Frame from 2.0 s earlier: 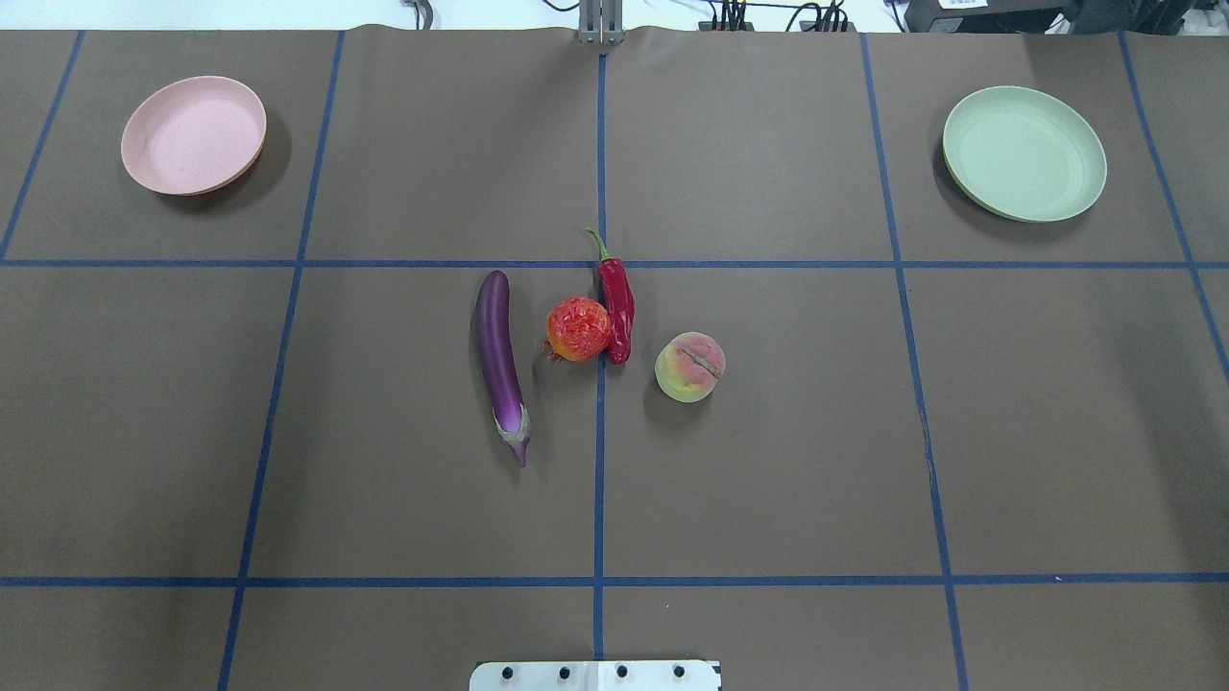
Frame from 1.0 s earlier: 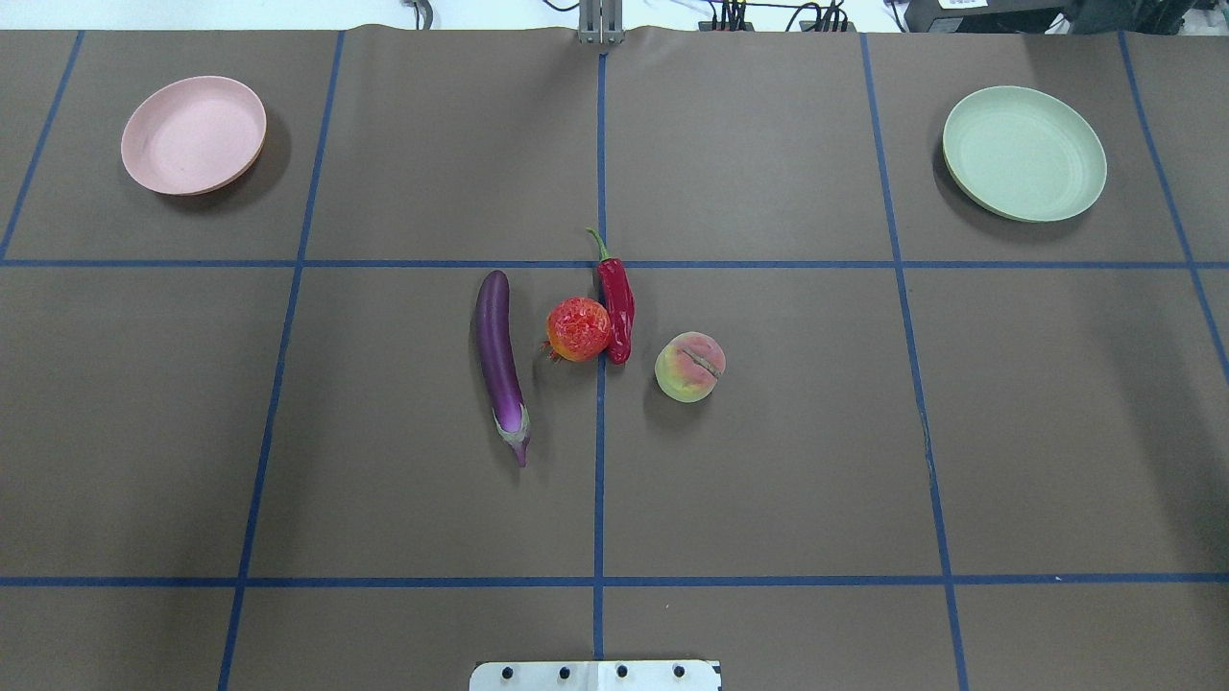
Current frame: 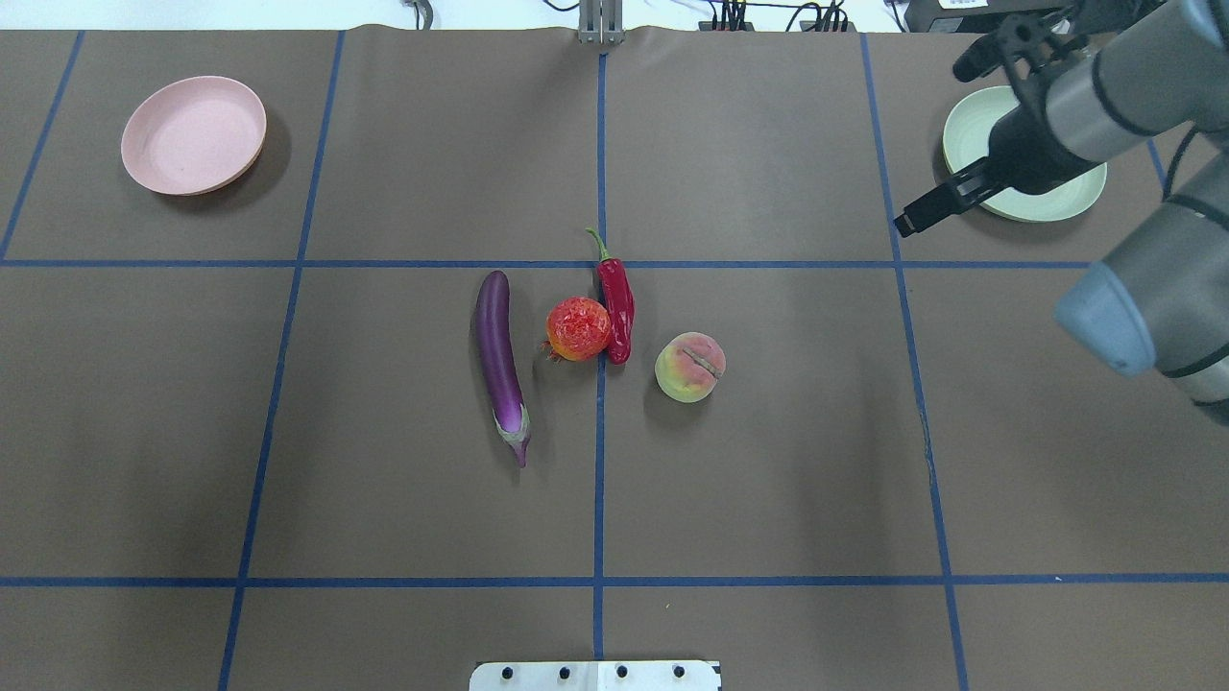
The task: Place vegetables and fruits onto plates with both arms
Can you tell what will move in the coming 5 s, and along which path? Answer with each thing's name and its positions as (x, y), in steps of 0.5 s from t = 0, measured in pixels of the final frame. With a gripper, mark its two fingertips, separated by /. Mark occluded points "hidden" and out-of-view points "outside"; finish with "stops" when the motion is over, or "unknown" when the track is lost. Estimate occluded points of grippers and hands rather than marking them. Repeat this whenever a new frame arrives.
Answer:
green-pink peach: (689, 367) (689, 367) (689, 367) (689, 367) (688, 367) (684, 360) (799, 208) (945, 137) (1022, 153) (1028, 184) (1040, 184)
robot's right gripper: (888, 231)/(946, 200) (708, 316)/(779, 296) (643, 358)/(716, 346) (652, 367)/(723, 353) (656, 381)/(724, 365) (660, 341)/(724, 329) (758, 214)/(819, 194) (926, 145)/(975, 117) (1006, 169)/(1046, 140) (979, 160)/(1032, 137) (805, 163)/(869, 159)

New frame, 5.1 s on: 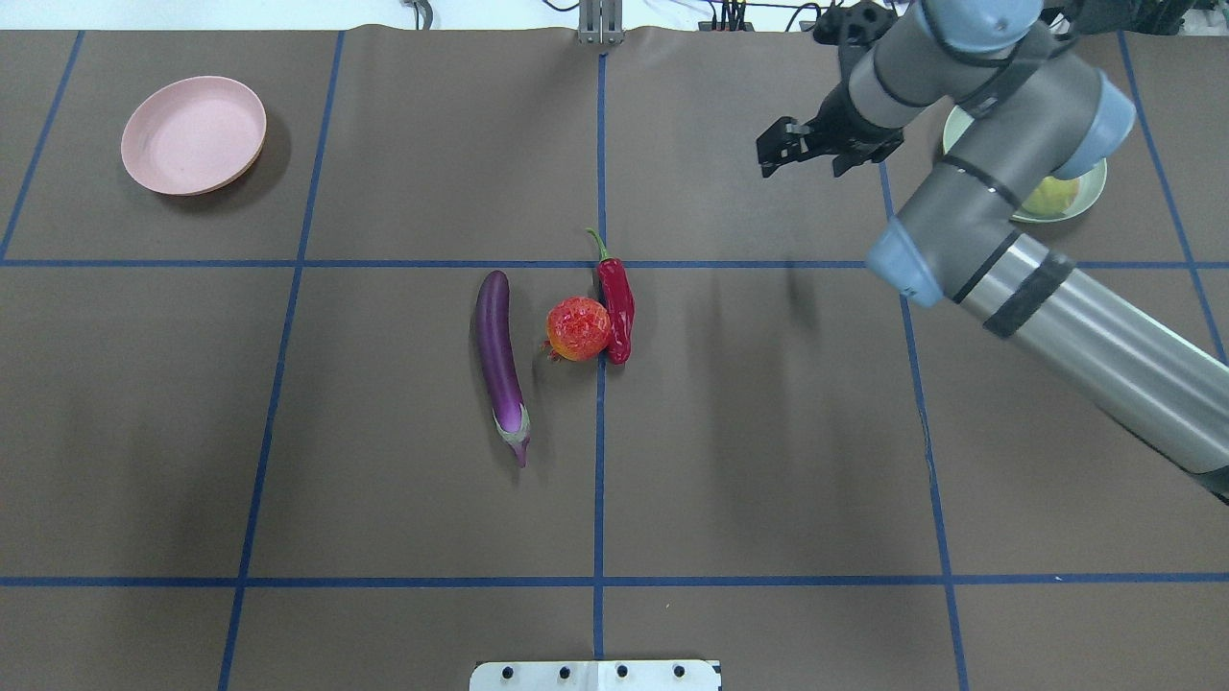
red pomegranate: (578, 328) (578, 328) (578, 330) (580, 332) (580, 346) (579, 342) (604, 303) (651, 234) (698, 166) (828, 135) (973, 112)
robot's right gripper: (768, 173)/(833, 172) (606, 246)/(677, 244) (559, 309)/(630, 305) (536, 316)/(608, 313) (534, 316)/(607, 313) (544, 331)/(615, 326) (549, 338)/(616, 333) (548, 309)/(607, 305) (636, 173)/(696, 167) (844, 100)/(895, 84) (967, 108)/(1013, 90)

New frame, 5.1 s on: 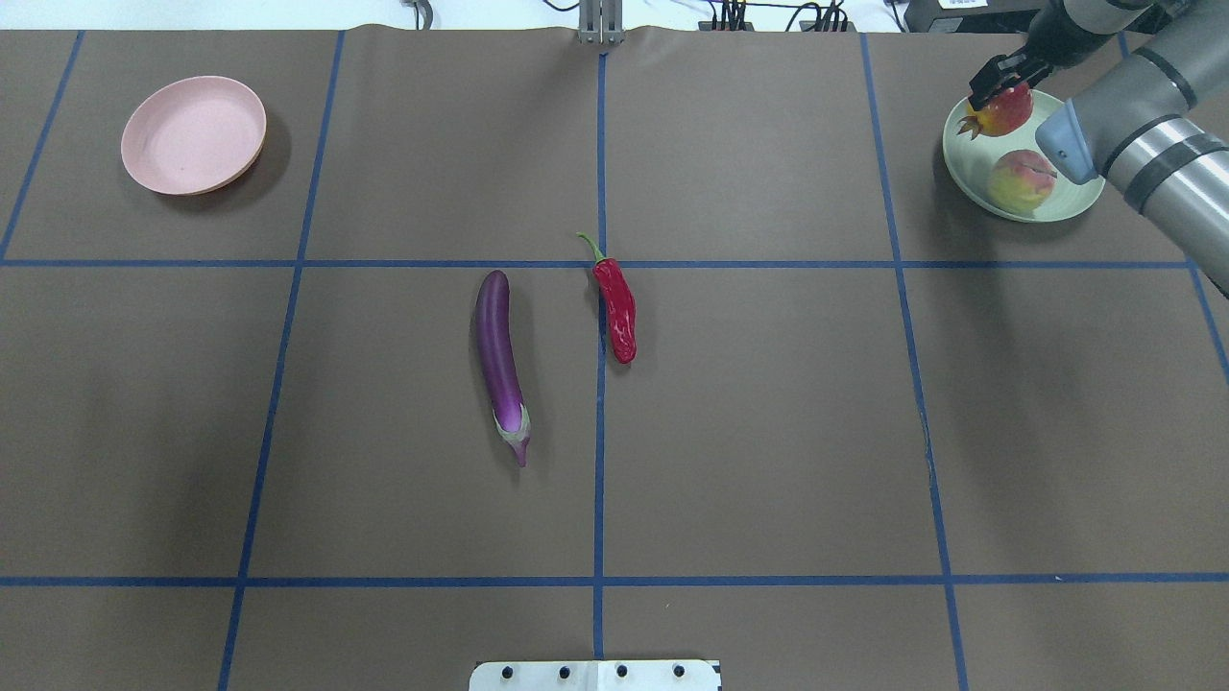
purple eggplant: (501, 365) (501, 365) (501, 365) (501, 365) (501, 365) (501, 365) (501, 365) (498, 365) (476, 316) (358, 243) (223, 167)
robot's left gripper: outside outside outside (129, 225)/(198, 226) (375, 308)/(448, 299) (468, 339)/(538, 328) (453, 346)/(522, 338) (476, 349)/(509, 346) (464, 305)/(495, 302) (345, 165)/(376, 170) (176, 99)/(200, 110)
robot's right gripper: (973, 108)/(1022, 90) (972, 99)/(1033, 86) (987, 116)/(1047, 103) (985, 141)/(1045, 127) (982, 156)/(1041, 141) (979, 158)/(1038, 143) (977, 159)/(1035, 145) (977, 161)/(1036, 146) (978, 163)/(1037, 149) (978, 169)/(1037, 155) (979, 186)/(1037, 172)

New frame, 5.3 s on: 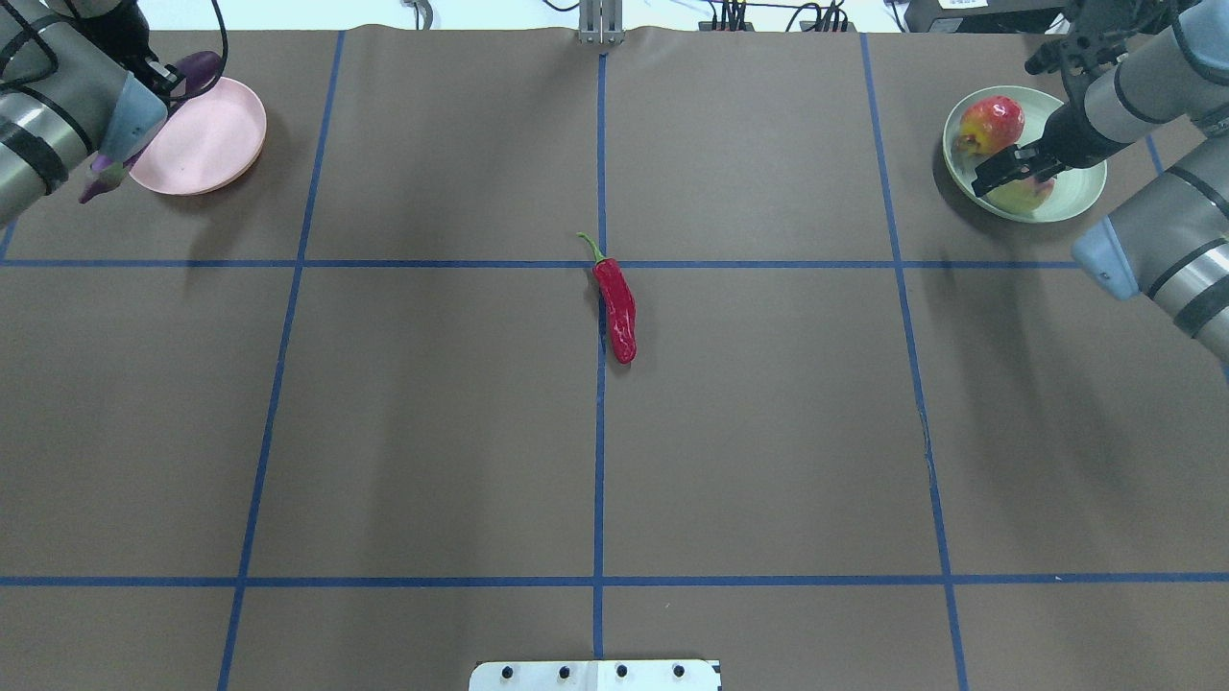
red chili pepper: (614, 303) (614, 303) (614, 303) (614, 303) (614, 303) (614, 303) (614, 295) (587, 244) (459, 146) (278, 104) (197, 94)
robot's left gripper: (151, 104)/(174, 117) (158, 93)/(212, 118) (270, 124)/(340, 134) (477, 231)/(547, 221) (580, 294)/(646, 277) (588, 323)/(653, 309) (605, 321)/(633, 316) (591, 264)/(616, 260) (456, 163)/(481, 164) (227, 111)/(249, 121) (141, 84)/(179, 105)
robot's right gripper: (975, 191)/(1033, 177) (970, 195)/(1028, 181) (968, 196)/(1025, 182) (966, 197)/(1024, 182) (964, 198)/(1021, 184) (963, 197)/(1020, 183) (962, 197)/(1019, 182) (959, 196)/(1016, 181) (954, 198)/(1010, 182) stops

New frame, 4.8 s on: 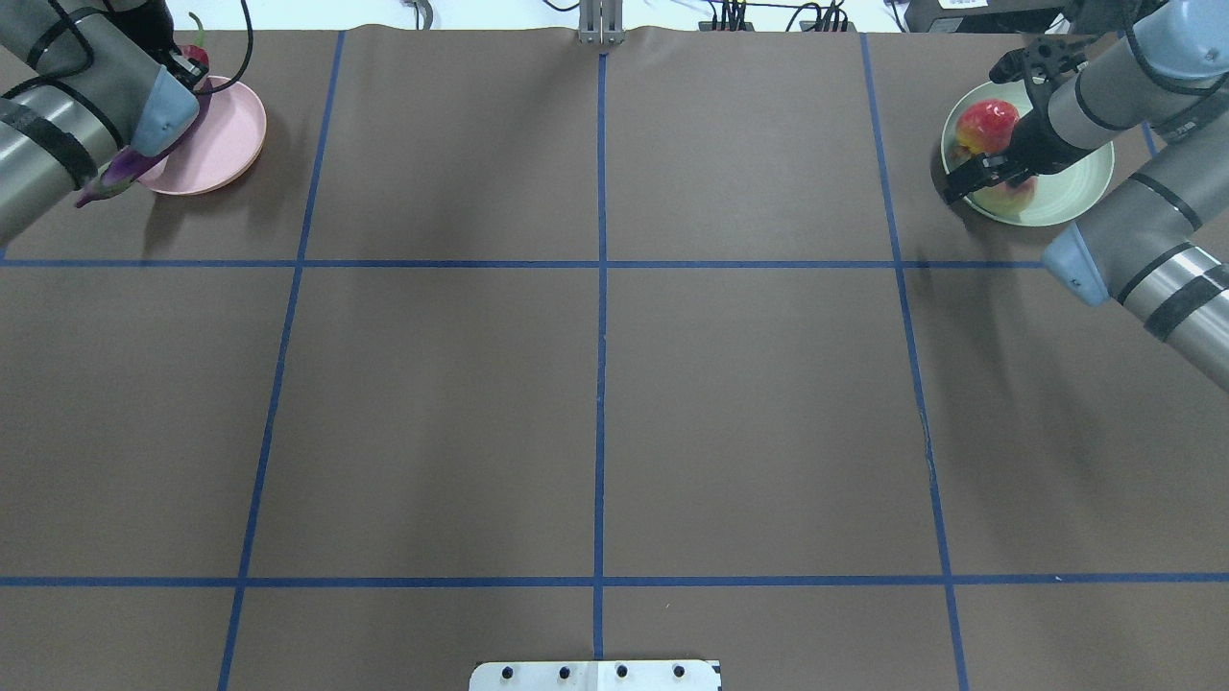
red chili pepper: (186, 83) (208, 106) (230, 130) stops
robot's left gripper: (167, 99)/(189, 111) (132, 71)/(193, 103) (57, 89)/(123, 111) outside outside outside outside outside stops
robot's right gripper: (946, 201)/(1002, 185) (946, 191)/(1003, 176) (1017, 130)/(1081, 122) (1196, 128)/outside outside outside outside outside outside outside outside

